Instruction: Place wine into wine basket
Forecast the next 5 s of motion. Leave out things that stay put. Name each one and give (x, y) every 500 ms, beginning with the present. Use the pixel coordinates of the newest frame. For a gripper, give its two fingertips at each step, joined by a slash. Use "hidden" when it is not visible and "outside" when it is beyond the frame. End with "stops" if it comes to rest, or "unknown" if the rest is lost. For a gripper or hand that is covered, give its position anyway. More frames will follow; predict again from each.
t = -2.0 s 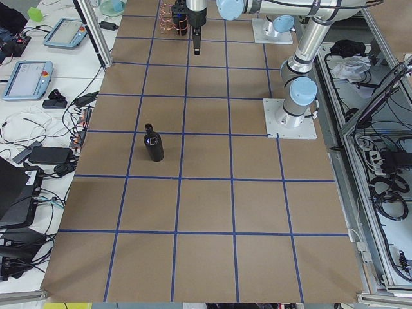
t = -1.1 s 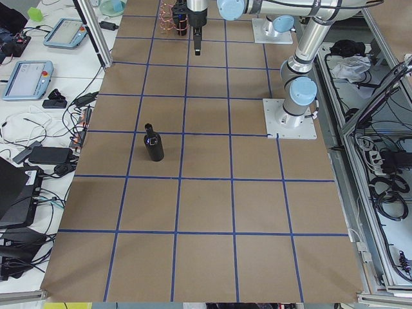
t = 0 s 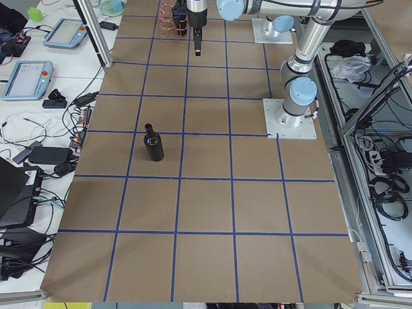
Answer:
robot's left gripper: (198, 57)/(198, 44) (195, 62)/(194, 50) (183, 87)/(185, 72) (168, 111)/(171, 94) (153, 129)/(157, 111) (146, 137)/(151, 119) (147, 138)/(150, 122) (148, 139)/(151, 123) (149, 140)/(152, 126) (149, 139)/(152, 128) (151, 138)/(152, 132)

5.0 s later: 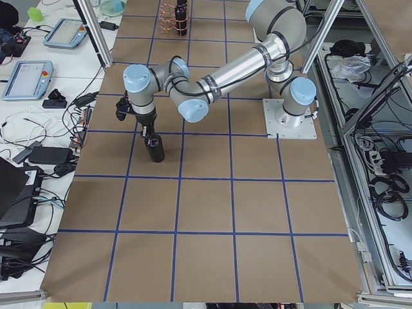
dark wine bottle: (154, 145) (160, 121) (167, 96) (176, 77) (188, 68) (197, 66) (199, 67) (200, 68) stops
robot's left gripper: (151, 138)/(152, 132) (150, 119)/(151, 113) (160, 87)/(160, 82) (175, 66)/(175, 61) (189, 56)/(188, 52) (197, 56)/(197, 52) (199, 58)/(199, 54) (200, 58)/(199, 54) (200, 58)/(199, 54) (196, 57)/(195, 44) (182, 60)/(181, 47)

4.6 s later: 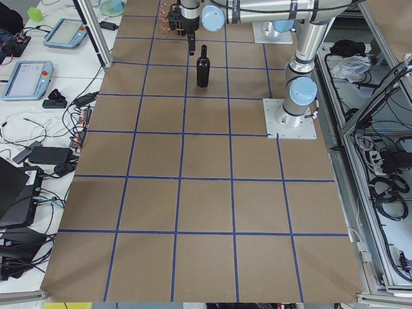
robot's left gripper: (193, 55)/(191, 43) (181, 65)/(180, 51) (180, 88)/(179, 73) (184, 94)/(184, 79) (186, 94)/(185, 80) (186, 94)/(186, 80) (187, 94)/(187, 80) (187, 87)/(187, 73) (188, 82)/(188, 68) stops
robot's right gripper: outside outside (201, 6)/outside (207, 30)/(210, 20) (206, 50)/(209, 40) (206, 57)/(208, 47) (205, 58)/(206, 48) (203, 57)/(204, 48) (203, 57)/(204, 51) (203, 57)/(203, 52) (200, 46)/(201, 42)

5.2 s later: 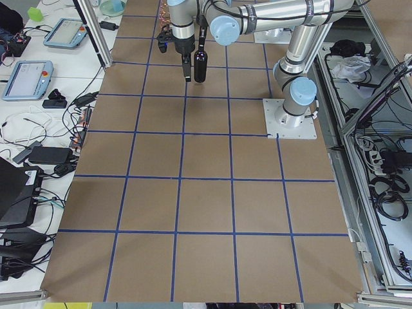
dark wine bottle: (200, 63) (203, 27) (205, 2) hidden hidden hidden hidden hidden hidden hidden hidden
robot's left gripper: (189, 81)/(189, 67) (192, 74)/(190, 60) (194, 61)/(191, 48) (197, 58)/(195, 46) stops
robot's right gripper: (200, 36)/(201, 32) outside outside outside outside outside outside outside outside outside outside

